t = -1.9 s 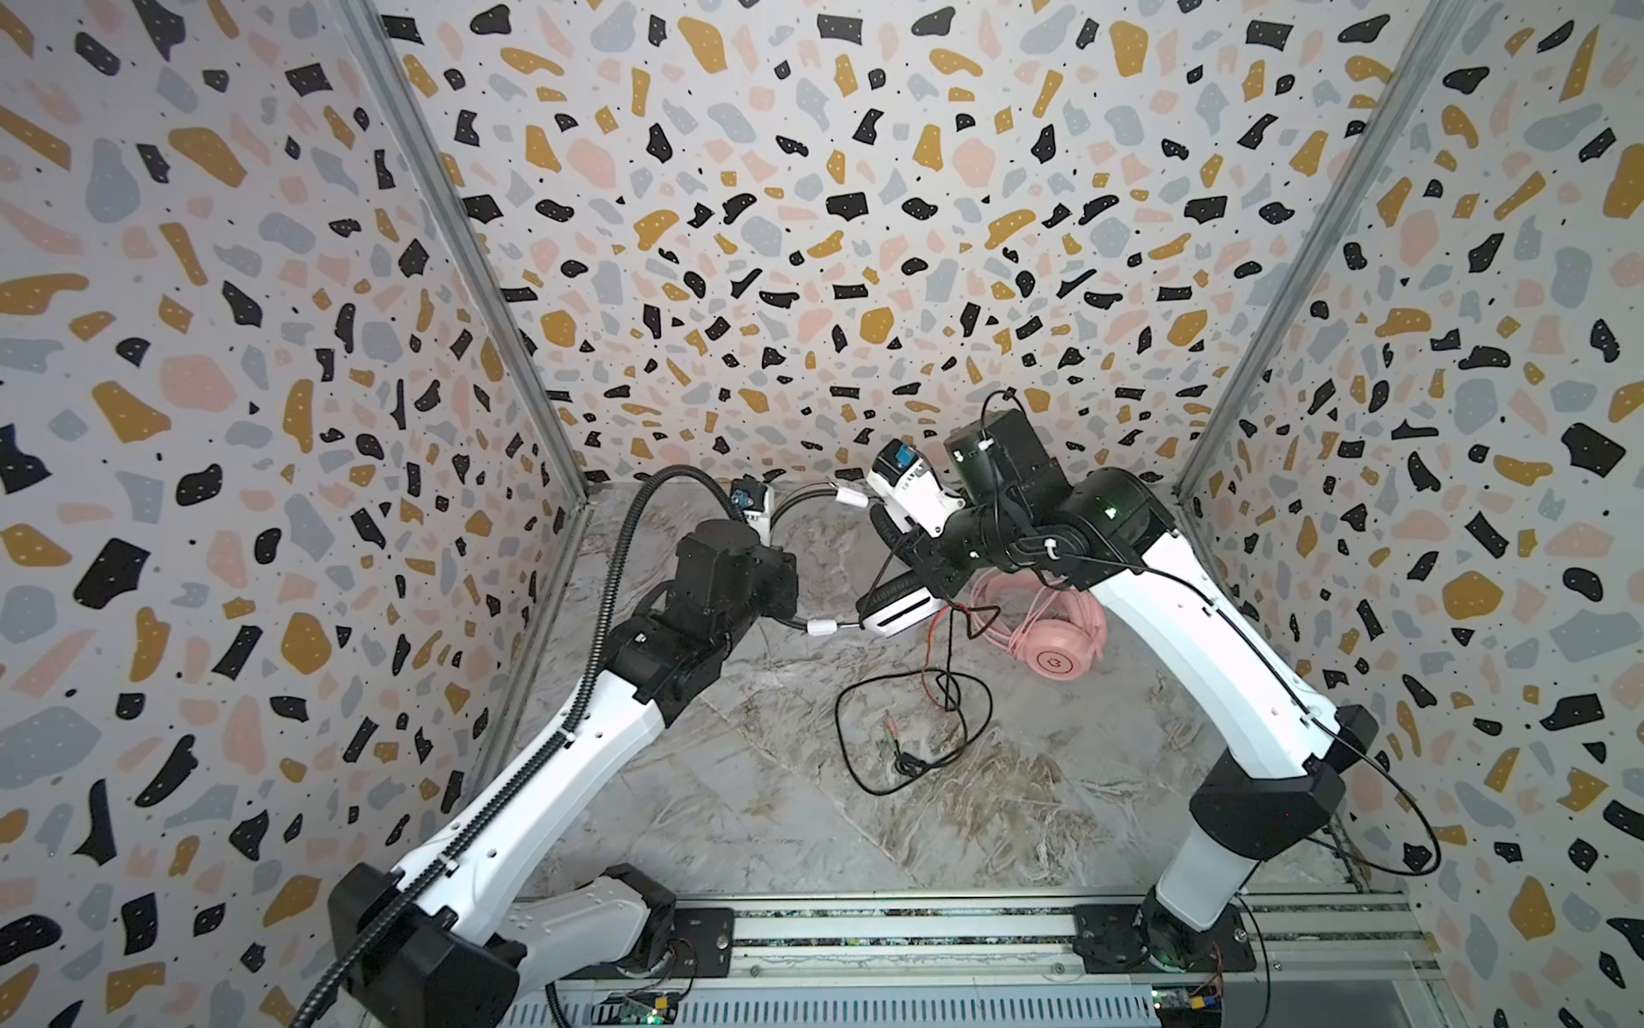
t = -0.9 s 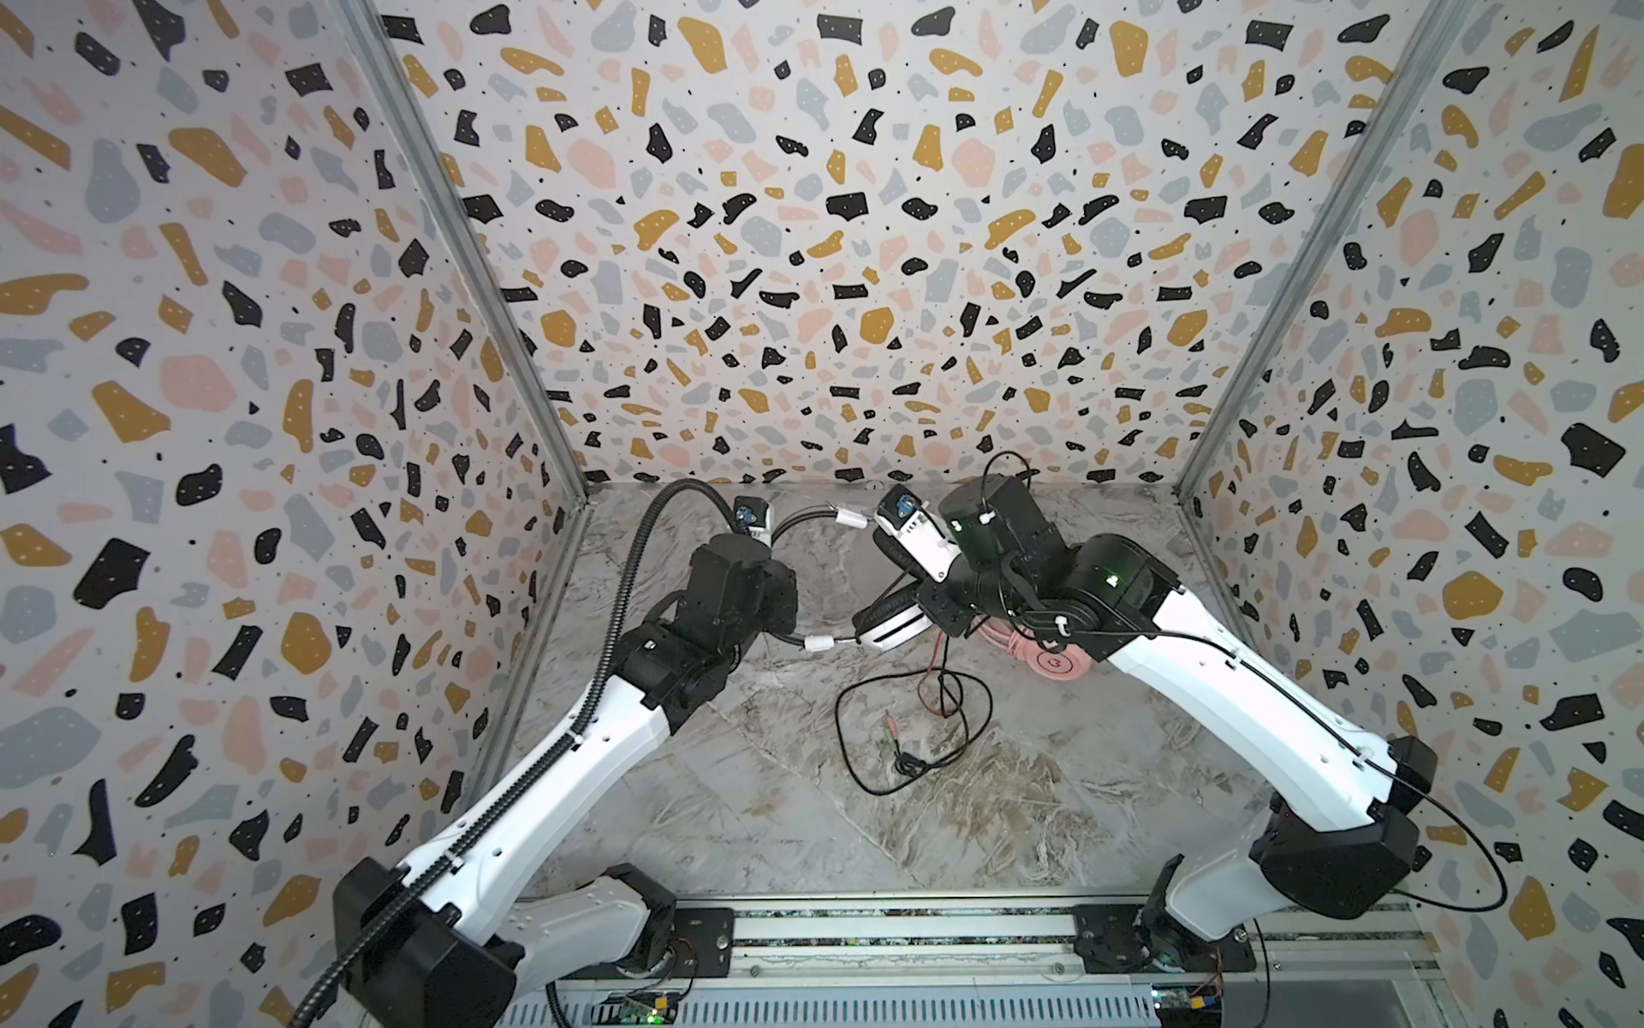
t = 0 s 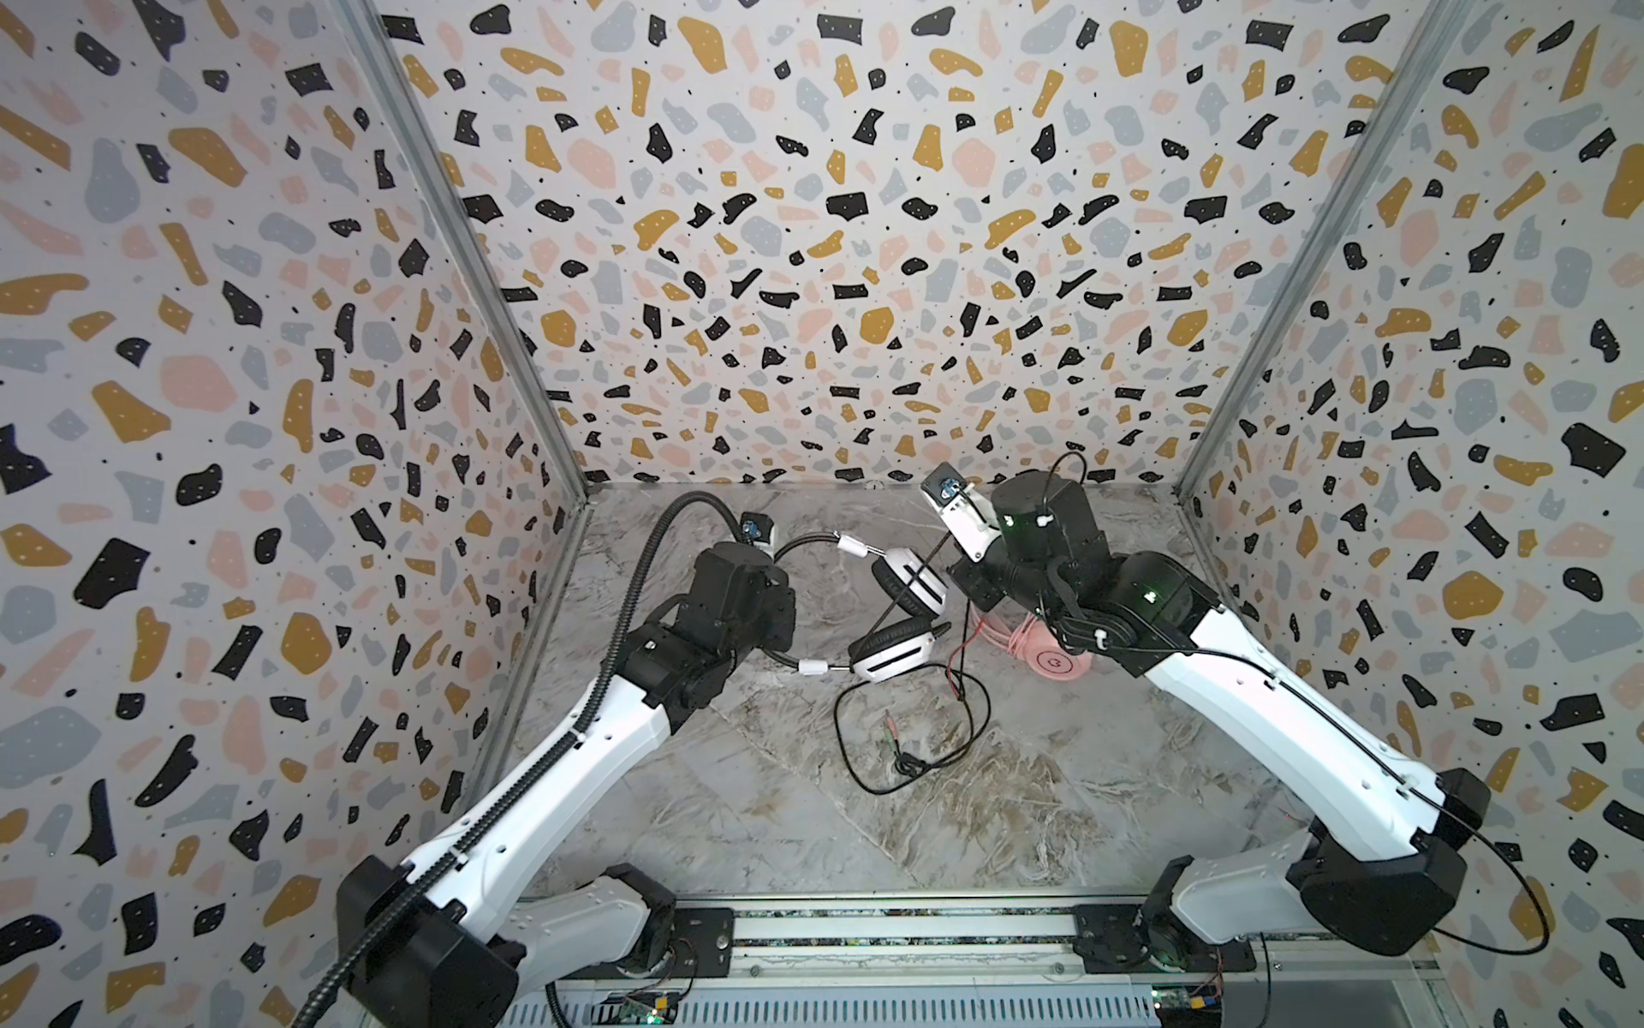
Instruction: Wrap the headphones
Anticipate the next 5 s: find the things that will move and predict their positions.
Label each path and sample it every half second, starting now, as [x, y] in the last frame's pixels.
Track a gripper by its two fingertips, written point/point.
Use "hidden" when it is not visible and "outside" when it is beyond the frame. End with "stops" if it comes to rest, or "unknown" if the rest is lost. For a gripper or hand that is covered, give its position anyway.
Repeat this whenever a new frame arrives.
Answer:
black and white wired headphones: [873, 614] [890, 655] [906, 681] [913, 667] [914, 629] [890, 535] [867, 458] [847, 414] [818, 382] [777, 361] [746, 366]
robot's left gripper: [770, 594]/[774, 594] [791, 618]/[795, 620] [817, 631]/[821, 632] [833, 591]/[836, 592] [859, 547]/[862, 548] [810, 492]/[813, 491] [795, 437]/[797, 436] [781, 405]/[783, 404] [760, 390]/[762, 389] [704, 381]/[705, 379] [675, 396]/[677, 393]
robot's right gripper: [956, 530]/[960, 526] [967, 489]/[971, 486] [939, 500]/[941, 498] [919, 557]/[924, 554] [903, 569]/[916, 559] [954, 625]/[983, 612] [881, 647]/[907, 624] [849, 648]/[863, 636] [881, 639]/[881, 639] [894, 687]/[894, 687] [906, 701]/[906, 701]

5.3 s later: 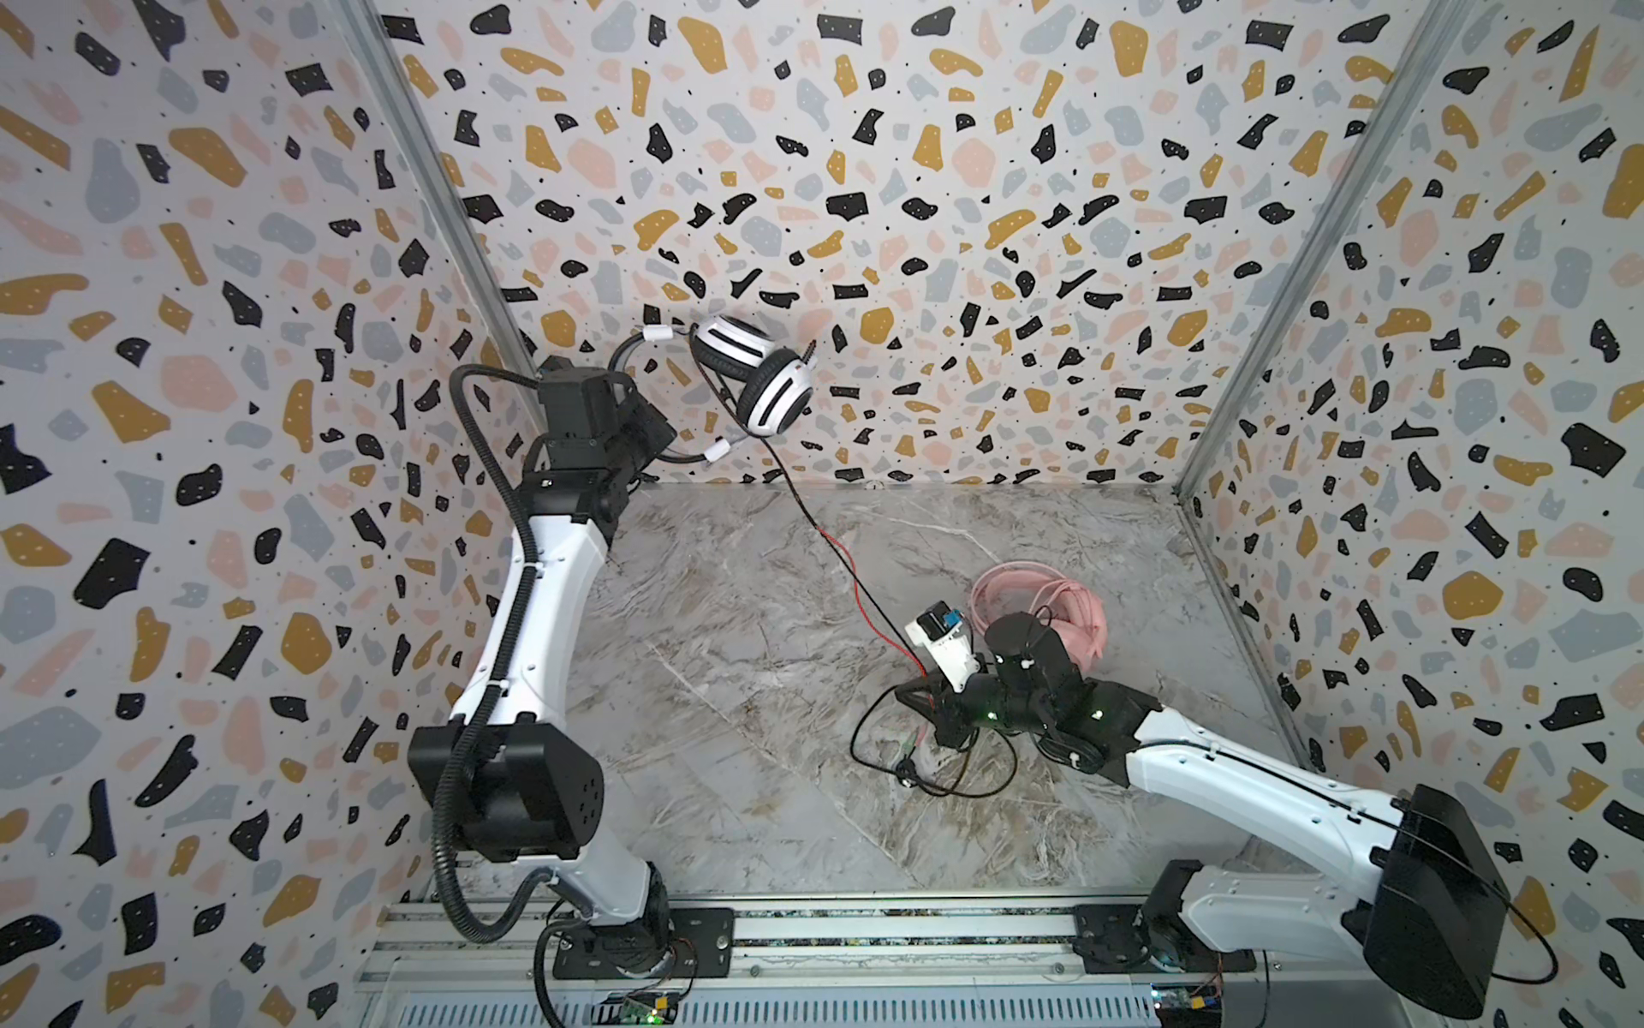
black and white wired headphones: [737, 383] [784, 450] [833, 563] [849, 625] [865, 652] [880, 678] [893, 656] [895, 612] [878, 555] [839, 485] [803, 444]
robot's left gripper: [655, 420]/[657, 417] [680, 456]/[683, 455] [734, 522]/[737, 523] [761, 560]/[765, 561] [798, 588]/[801, 590] [815, 595]/[818, 597] [847, 583]/[849, 585] [856, 531]/[858, 531] [841, 483]/[843, 484] [788, 439]/[790, 438] [749, 430]/[751, 428]
robot's right gripper: [893, 694]/[893, 694] [900, 638]/[900, 638] [941, 554]/[941, 554] [995, 479]/[995, 479] [1000, 481]/[1000, 481] [979, 552]/[979, 552] [955, 555]/[955, 555] [900, 598]/[906, 594] [874, 616]/[878, 613] [871, 646]/[872, 645] [876, 671]/[876, 671]

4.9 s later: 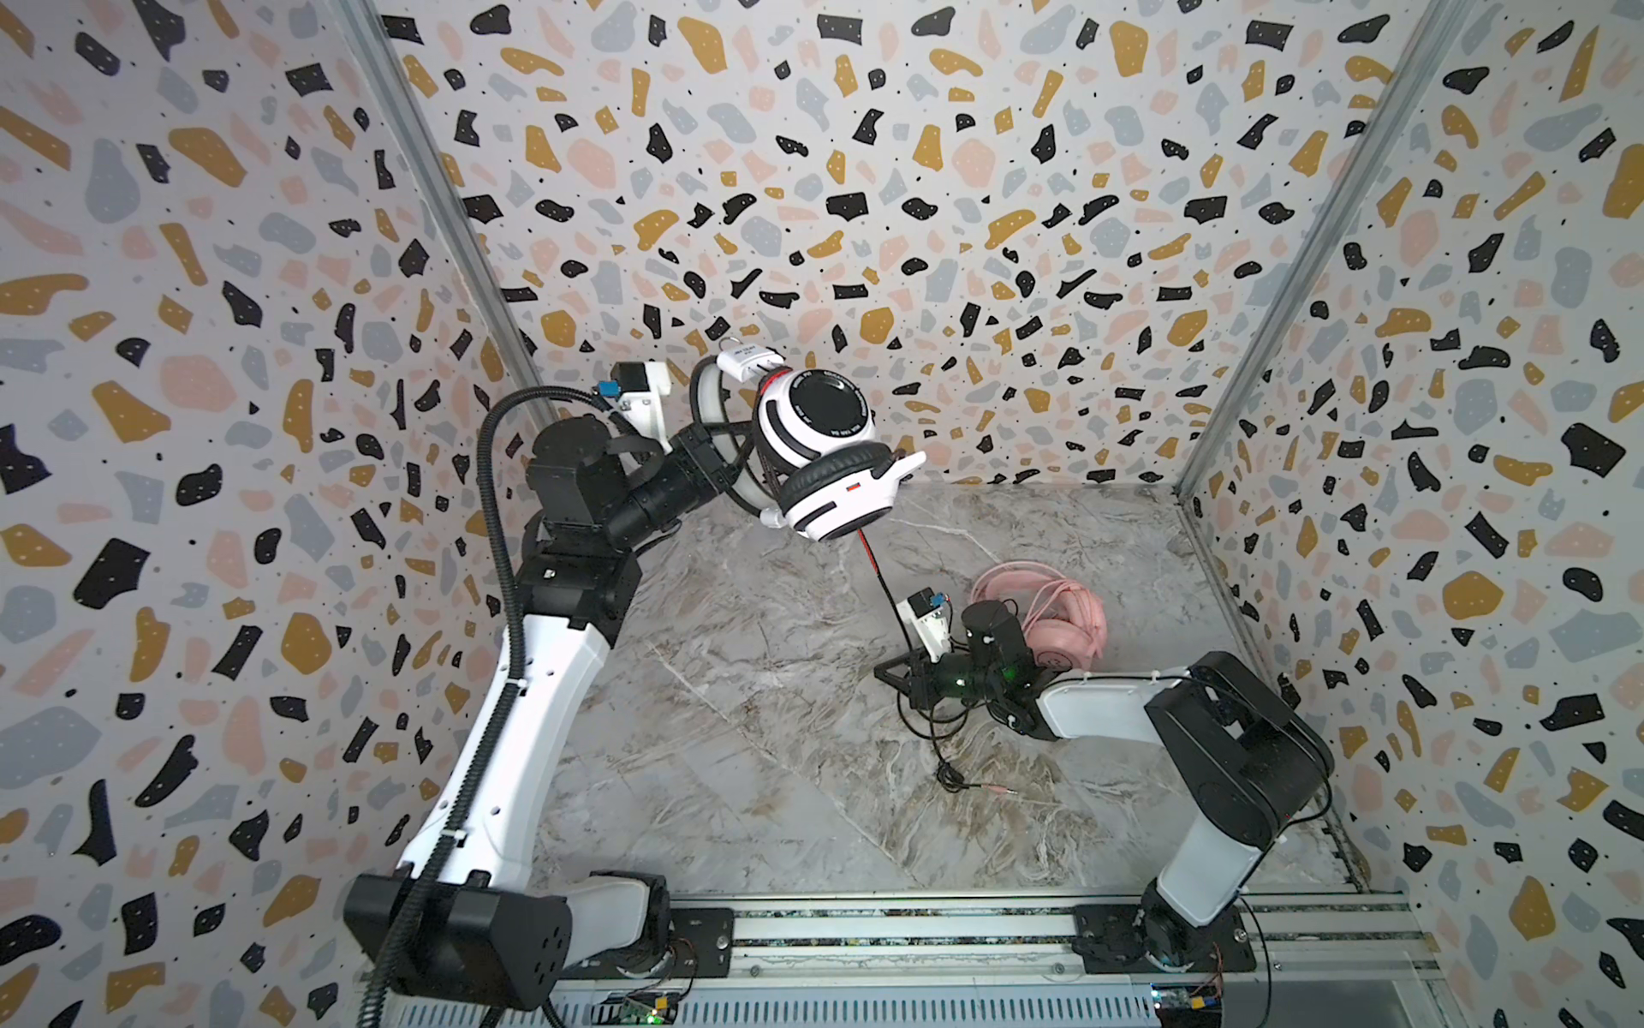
black and white wired headphones: [812, 450] [765, 421] [752, 451] [795, 555] [839, 639] [876, 704] [892, 734] [912, 726] [925, 711] [923, 675] [880, 593]
robot's left gripper: [757, 428]/[759, 427] [687, 448]/[689, 446] [647, 471]/[649, 469] [680, 545]/[684, 543] [777, 592]/[780, 593] [804, 620]/[808, 622] [841, 637]/[844, 639] [873, 602]/[876, 604] [880, 588]/[882, 590] [876, 559]/[879, 561] [808, 514]/[811, 514]
robot's right gripper: [876, 669]/[876, 669] [872, 698]/[872, 698] [866, 743]/[866, 743] [880, 717]/[880, 717] [905, 642]/[905, 642] [982, 581]/[982, 581] [960, 619]/[960, 619] [935, 616]/[936, 615] [910, 626]/[912, 625] [891, 641]/[892, 640] [883, 677]/[883, 677]

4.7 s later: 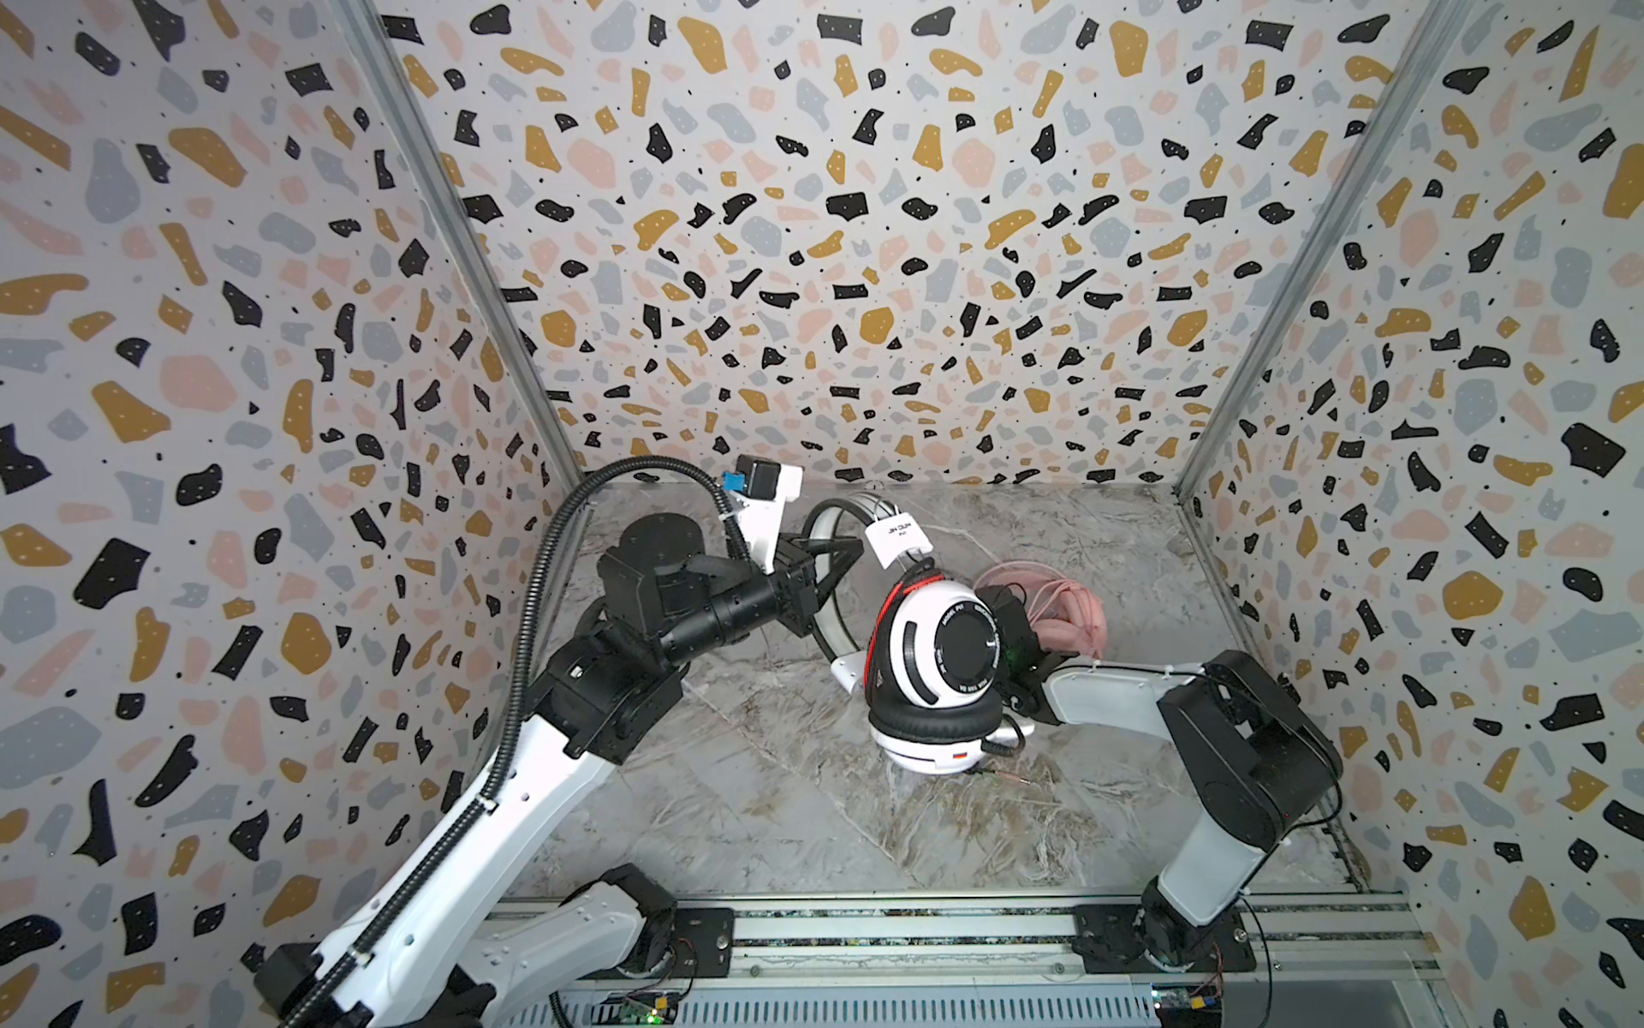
black and white wired headphones: [920, 658] [854, 549] [787, 504] [752, 505] [753, 523] [775, 550] [797, 578] [823, 617] [856, 679] [886, 712] [915, 722]
robot's left gripper: [858, 544]/[861, 545] [773, 510]/[776, 509] [699, 522]/[702, 520] [659, 540]/[661, 537] [638, 568]/[640, 566] [640, 578]/[643, 576] [683, 581]/[686, 580] [715, 591]/[718, 590] [777, 618]/[780, 619] [829, 636]/[831, 637] [862, 647]/[864, 648]
robot's right gripper: [887, 655]/[887, 654] [881, 694]/[881, 694] [876, 738]/[876, 738] [881, 744]/[881, 744] [874, 719]/[874, 719] [883, 712]/[883, 711] [896, 688]/[896, 688] [910, 670]/[910, 670] [936, 641]/[937, 641] [942, 601]/[942, 601] [921, 610]/[921, 610]

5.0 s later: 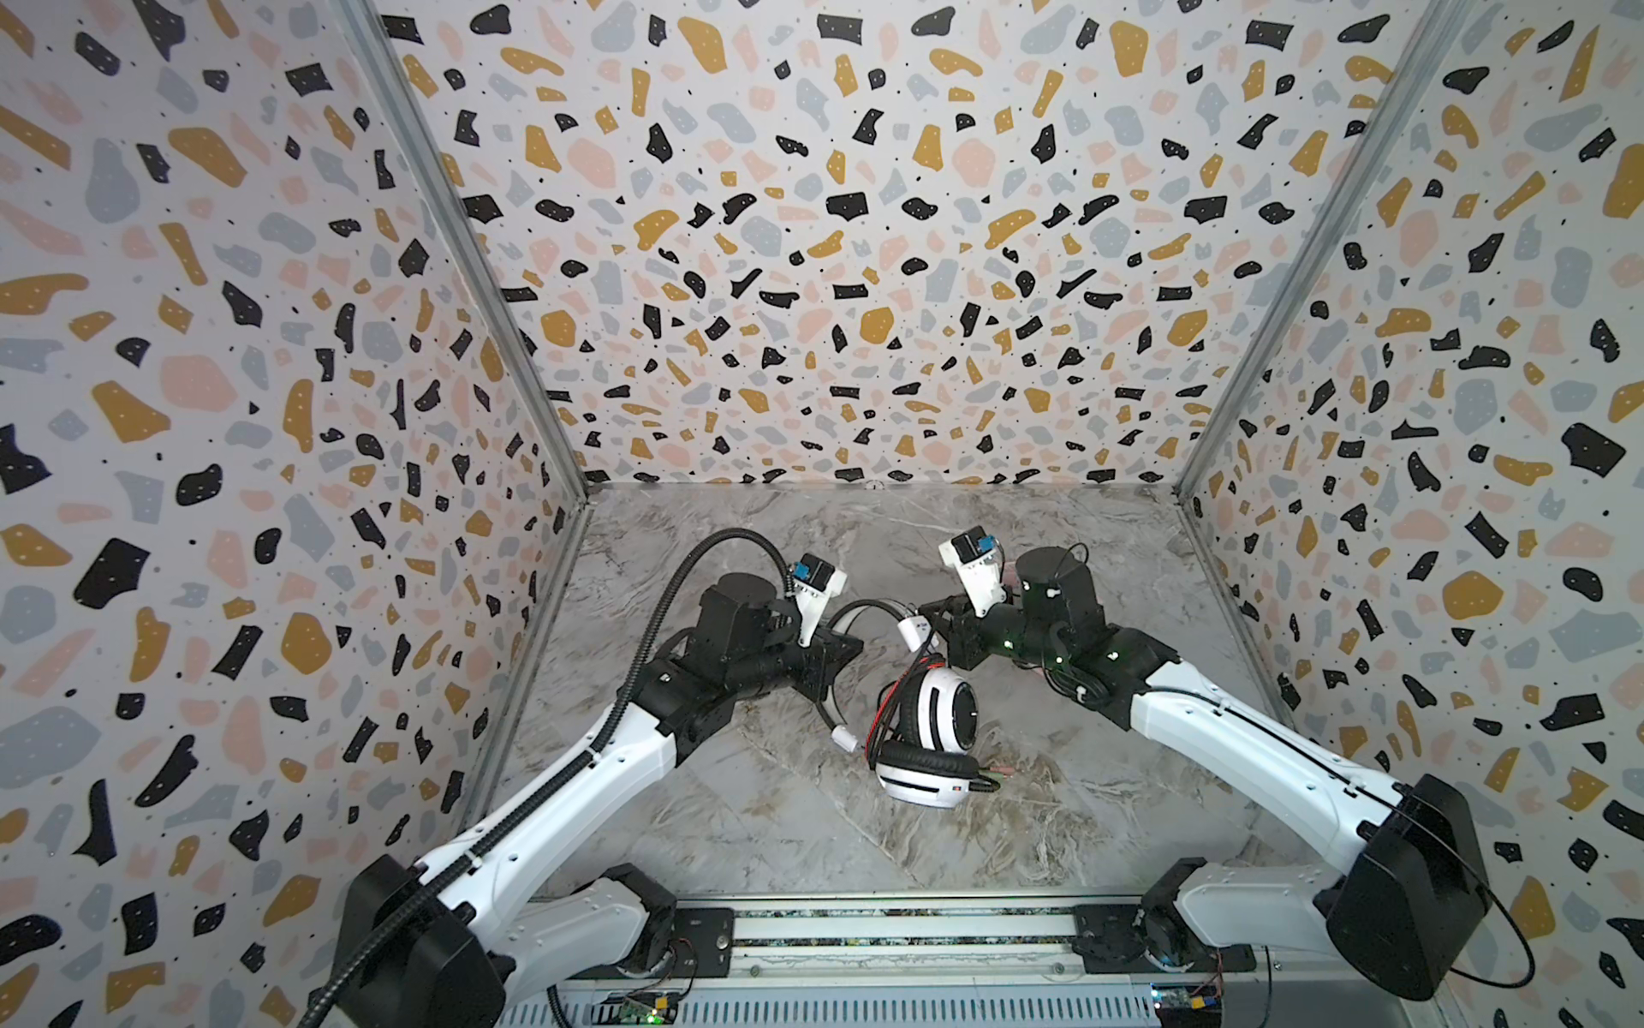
black and white wired headphones: [915, 722] [915, 714] [917, 688] [905, 634] [843, 551] [793, 530] [766, 536] [757, 546] [771, 574] [799, 598] [831, 625]
robot's left gripper: [862, 647]/[864, 648] [873, 628]/[875, 630] [869, 602]/[872, 603] [840, 579]/[843, 579] [758, 536]/[761, 535] [693, 542]/[696, 540] [667, 568]/[670, 565] [663, 581]/[665, 579] [681, 607]/[683, 605] [699, 618]/[701, 616] [741, 626]/[744, 625]
robot's right gripper: [921, 610]/[921, 610] [910, 629]/[913, 627] [885, 640]/[888, 638] [873, 645]/[874, 645] [890, 687]/[891, 687] [884, 738]/[884, 737] [891, 741]/[892, 740] [895, 719]/[896, 718] [901, 693]/[903, 692] [886, 667]/[887, 666] [885, 613]/[887, 611]

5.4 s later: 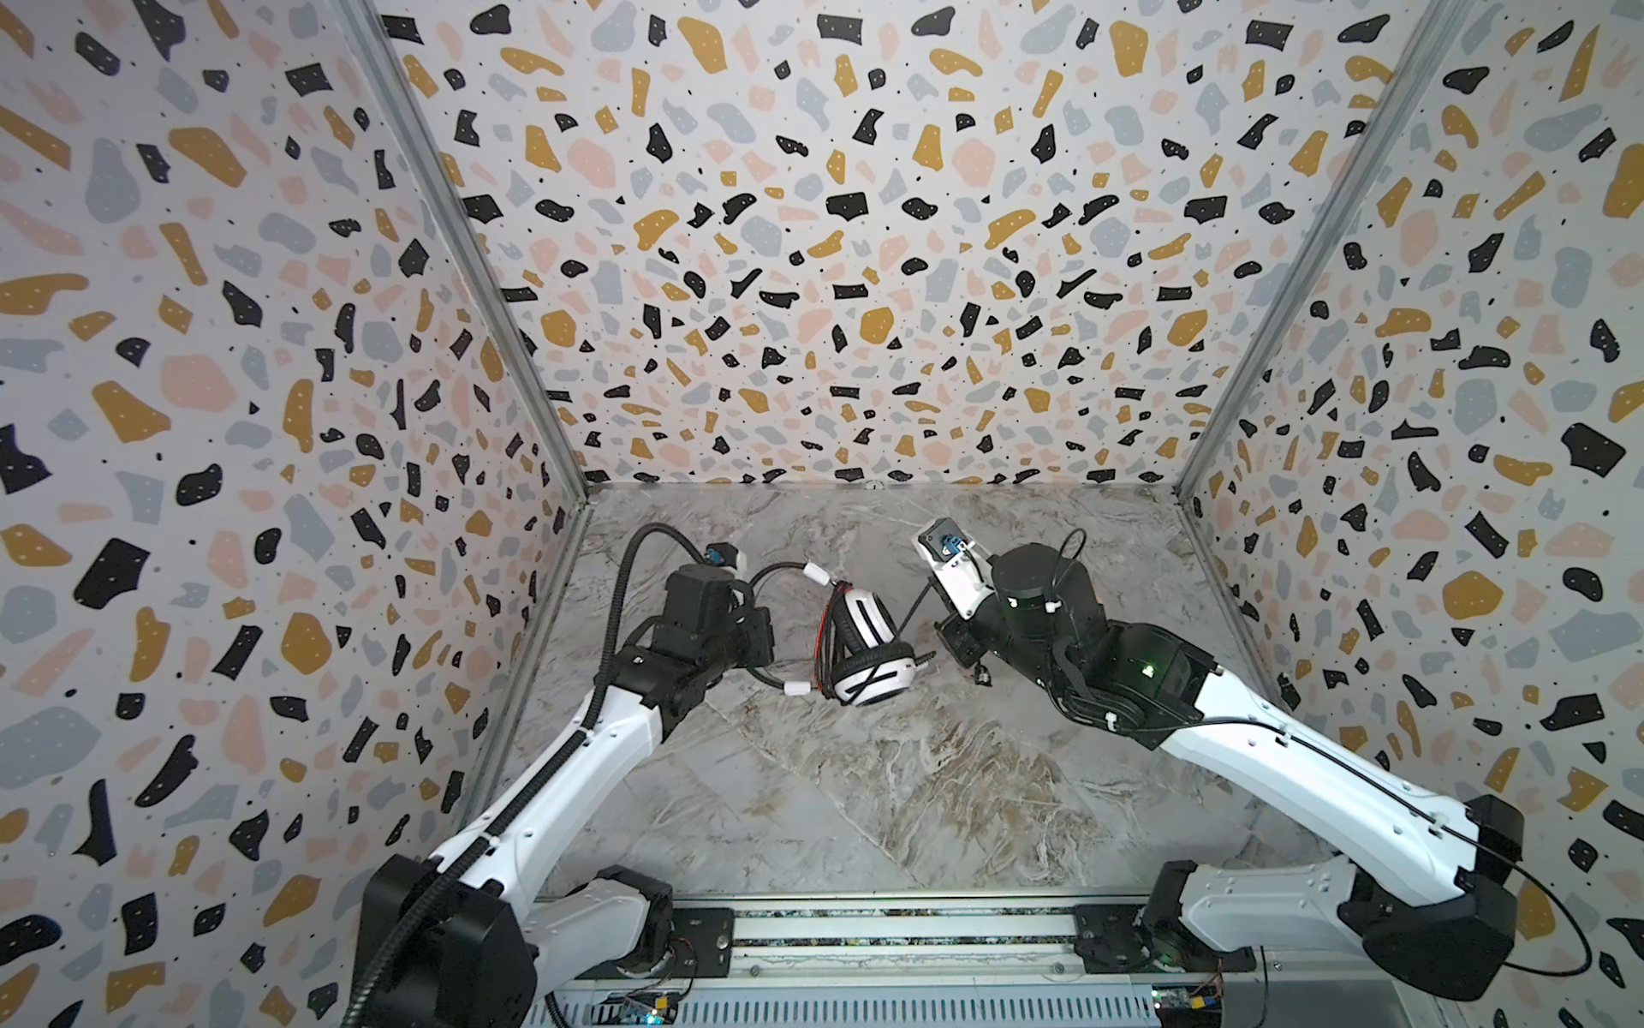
black and white wired headphones: [848, 642] [888, 705] [903, 723] [910, 709] [917, 689] [918, 675] [913, 649] [881, 595] [829, 571] [823, 596] [851, 637]
robot's left gripper: [764, 625]/[767, 625] [833, 668]/[836, 669] [842, 658]/[845, 659] [854, 651]/[857, 652] [866, 617]/[869, 618] [870, 608]/[873, 609] [861, 591]/[864, 592] [808, 561]/[811, 561] [716, 574]/[719, 573] [703, 615]/[706, 613] [749, 638]/[752, 638]
robot's right gripper: [930, 577]/[932, 576] [912, 580]/[914, 578] [925, 596]/[928, 594] [947, 620]/[970, 608] [933, 679]/[959, 662] [899, 695]/[920, 675] [896, 707]/[905, 697] [904, 710]/[907, 707] [879, 743]/[881, 739] [856, 709]/[859, 704] [879, 657]/[882, 652]

